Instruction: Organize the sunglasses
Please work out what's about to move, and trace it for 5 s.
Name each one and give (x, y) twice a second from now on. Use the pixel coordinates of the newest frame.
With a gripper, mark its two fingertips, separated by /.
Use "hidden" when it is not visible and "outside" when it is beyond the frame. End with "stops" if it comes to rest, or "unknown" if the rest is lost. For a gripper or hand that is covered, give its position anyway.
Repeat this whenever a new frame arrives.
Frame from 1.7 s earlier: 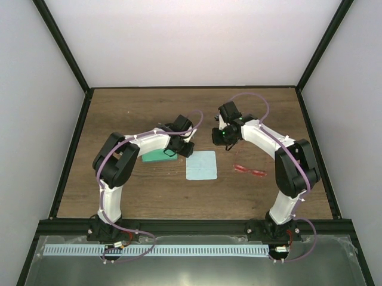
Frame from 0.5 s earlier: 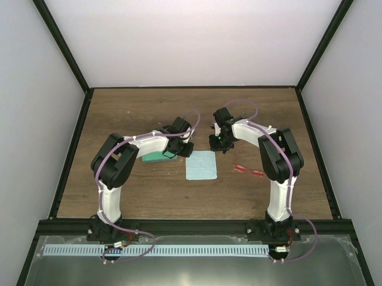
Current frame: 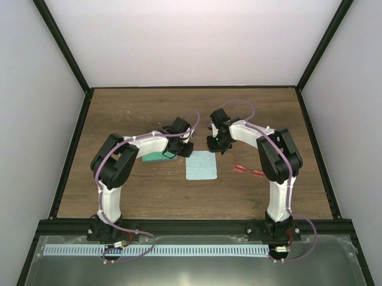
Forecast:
robot's left gripper: (190, 153)/(190, 153) (190, 153)/(190, 153) (190, 154)/(190, 154) (189, 155)/(189, 155) (191, 157)/(191, 157) (190, 159)/(190, 159) (189, 165)/(189, 165) (190, 166)/(190, 166) (190, 167)/(190, 167) (189, 169)/(189, 169) (187, 170)/(190, 171)
robot's right gripper: (210, 151)/(214, 150) (212, 151)/(212, 151) (212, 152)/(213, 152) (211, 152)/(211, 152) (211, 153)/(211, 152) (212, 157)/(212, 157) (212, 160)/(212, 160) (214, 164)/(214, 164) (214, 166)/(214, 166) (214, 167)/(214, 167) (213, 169)/(215, 168)

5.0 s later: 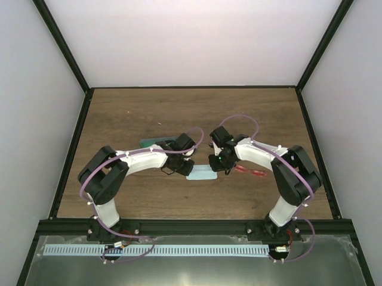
robot's left gripper: (187, 170)/(190, 171) (186, 170)/(190, 171) (188, 168)/(192, 169) (191, 165)/(195, 166) (191, 167)/(195, 168) (188, 171)/(192, 172) (192, 166)/(195, 167) (195, 167)/(198, 168) (195, 167)/(199, 168) (199, 166)/(203, 167) (188, 160)/(196, 163)
robot's right gripper: (213, 169)/(215, 168) (212, 167)/(213, 167) (211, 170)/(212, 170) (210, 173)/(211, 173) (211, 174)/(212, 174) (206, 166)/(206, 166) (207, 173)/(208, 173) (207, 177)/(207, 176) (204, 181)/(205, 180) (208, 180)/(210, 179) (210, 168)/(218, 168)

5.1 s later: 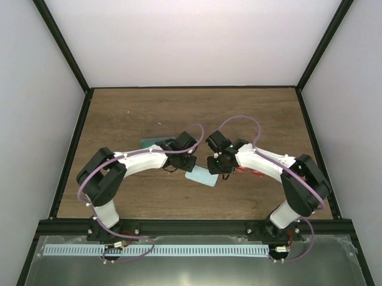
light blue cleaning cloth: (202, 176) (202, 176) (202, 176) (203, 176) (203, 176) (200, 171) (195, 164) (185, 156) (174, 152) (168, 152) (162, 153)
robot's left gripper: (186, 163)/(194, 165) (188, 168)/(194, 170) (191, 170)/(191, 170) (192, 170)/(192, 170) (192, 170)/(192, 170) (190, 170)/(190, 170) (184, 164)/(184, 164) (174, 159)/(174, 159) (162, 153)/(162, 153) (155, 151)/(155, 151) (149, 151)/(149, 151)
robot's right gripper: (211, 170)/(218, 169) (212, 171)/(219, 170) (213, 171)/(220, 171) (214, 174)/(221, 174) (215, 175)/(217, 175) (212, 168)/(212, 168) (204, 156)/(204, 156) (194, 149)/(194, 149) (184, 146)/(184, 146) (175, 144)/(175, 144) (171, 148)/(171, 148)

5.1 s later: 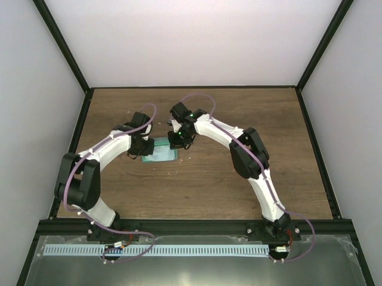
red sunglasses: hidden hidden hidden hidden (249, 169) (249, 169) (249, 169) (249, 169) (249, 167) (242, 157) (233, 154)
robot's left gripper: (148, 151)/(148, 151) (149, 152)/(149, 152) (147, 152)/(149, 153) (143, 150)/(149, 150) (151, 147)/(155, 147) (159, 156)/(163, 156) (166, 148)/(171, 148) (203, 155)/(208, 156) (205, 153)/(210, 154) (205, 154)/(210, 155) (209, 155)/(215, 156)
robot's right gripper: (171, 149)/(171, 149) (172, 149)/(172, 149) (172, 149)/(173, 149) (169, 147)/(173, 146) (178, 148)/(179, 148) (204, 141)/(204, 141) (250, 142)/(262, 147) (266, 151)/(278, 158) (262, 163)/(267, 166) (259, 160)/(260, 161) (244, 154)/(244, 154)

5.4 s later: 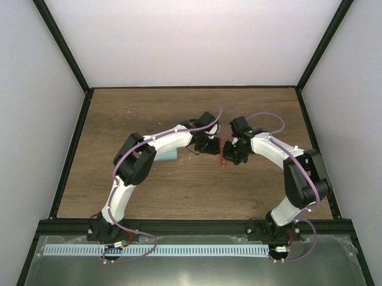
red sunglasses: (224, 152) (219, 155) (219, 155) (220, 155) (219, 153) (219, 151) (220, 153) (218, 154) (211, 158) (207, 159) (207, 159)
robot's left gripper: (213, 151)/(219, 152) (209, 154)/(214, 155) (201, 159)/(206, 160) (200, 159)/(205, 160) (202, 157)/(207, 158) (208, 154)/(213, 155) (210, 156)/(215, 157) (208, 159)/(213, 159) (199, 153)/(204, 154) (178, 155)/(183, 155) (175, 156)/(180, 156)
robot's right gripper: (226, 158)/(227, 159) (218, 162)/(222, 163) (220, 153)/(229, 152) (228, 143)/(242, 142) (231, 144)/(238, 143) (233, 147)/(234, 146) (223, 150)/(224, 150) (219, 151)/(225, 151) (209, 150)/(222, 149) (204, 148)/(204, 148) (200, 159)/(200, 159)

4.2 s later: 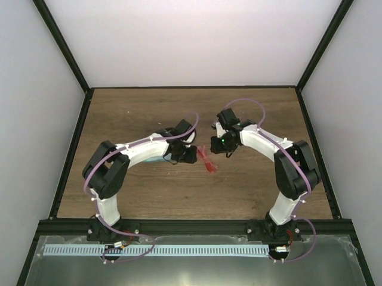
light blue cleaning cloth: (161, 154) (161, 154) (161, 154) (161, 154) (161, 154) (161, 154) (161, 154) (161, 154) (160, 150) stops
green-lined glasses case: (159, 149) (159, 149) (159, 149) (159, 149) (159, 149) (159, 149) (159, 149) (159, 149) (159, 144) stops
robot's left gripper: (191, 160)/(196, 160) (177, 152)/(182, 152) (175, 156)/(180, 155) (174, 156)/(180, 156) (175, 154)/(180, 154) (162, 148)/(175, 146) (142, 149)/(157, 146) (132, 153)/(146, 148) (130, 149)/(142, 144) (129, 137)/(142, 132) (125, 136)/(137, 130)
robot's right gripper: (211, 150)/(216, 150) (199, 150)/(199, 150) (200, 160)/(200, 160) (201, 159)/(201, 159) (201, 155)/(202, 156) (204, 153)/(214, 150) (207, 159)/(215, 156) (206, 154)/(215, 151) (200, 158)/(209, 155) (203, 161)/(209, 160) (204, 160)/(207, 159)

